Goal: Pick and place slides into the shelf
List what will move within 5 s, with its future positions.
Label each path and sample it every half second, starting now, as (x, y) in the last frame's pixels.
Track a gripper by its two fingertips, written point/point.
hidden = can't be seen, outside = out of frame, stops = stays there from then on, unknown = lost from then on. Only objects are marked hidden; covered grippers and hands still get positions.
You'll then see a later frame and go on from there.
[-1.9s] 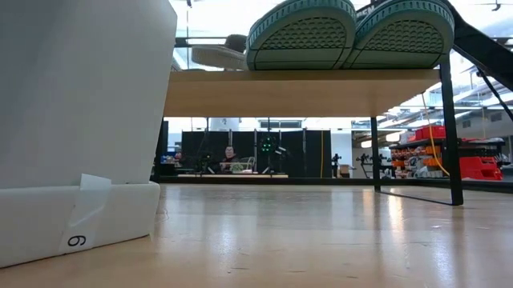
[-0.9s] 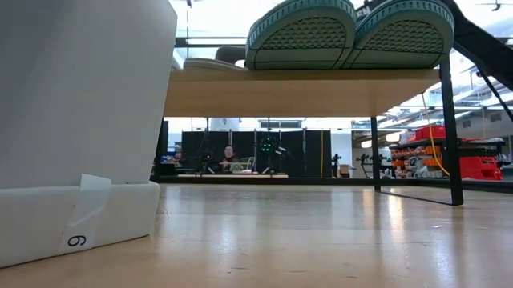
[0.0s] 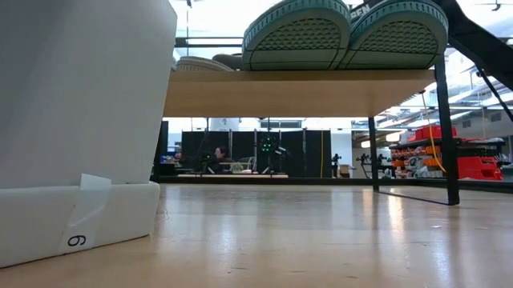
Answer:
right gripper: (231, 66)/(234, 58) (227, 72)/(230, 64) (225, 72)/(228, 64) (224, 73)/(228, 65) (223, 75)/(230, 66) (222, 74)/(233, 66) (223, 73)/(236, 65) (233, 66)/(246, 60) (247, 64)/(258, 59) (254, 61)/(261, 58) (247, 66)/(252, 63)

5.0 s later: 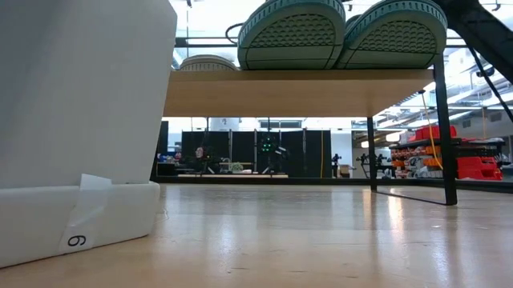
wooden shelf with black legs: (272, 112) (271, 112) (271, 112) (271, 112) (271, 112) (268, 112) (265, 113) (262, 113) stops
green slide sandal: (391, 36) (391, 36) (390, 36) (390, 36) (390, 36) (387, 37) (384, 37) (380, 38) stops
right gripper: (247, 66)/(252, 63) (246, 67)/(251, 65) (245, 68)/(250, 66) (246, 67)/(251, 65) (249, 65)/(254, 62) (249, 65)/(254, 63) (247, 67)/(252, 64) (246, 67)/(251, 64) (245, 66)/(250, 63) (261, 58)/(266, 56) (283, 48)/(288, 47)

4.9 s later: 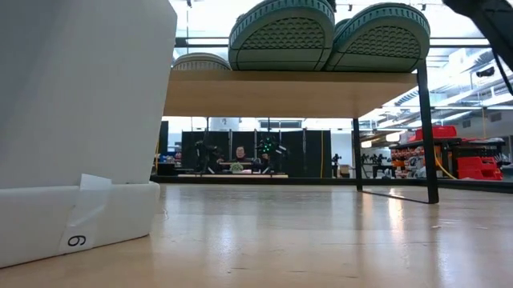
left gripper: outside outside (184, 25)/(190, 27) (166, 29)/(173, 31) (148, 48)/(156, 49) outside outside outside outside outside outside
right gripper: (277, 50)/(282, 48) (305, 43)/(311, 42) (333, 36)/(339, 36) (363, 37)/(369, 37) stops

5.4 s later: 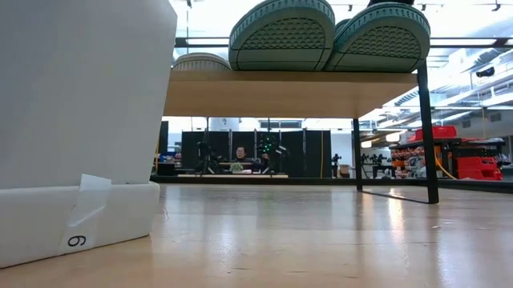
right gripper: (363, 35)/(369, 35) (376, 38)/(381, 38) (388, 41)/(394, 41) (405, 52)/(411, 53) (414, 74)/(420, 76) (408, 79)/(414, 81) (407, 86)/(413, 88) (409, 101)/(415, 103) (418, 109)/(424, 110) stops

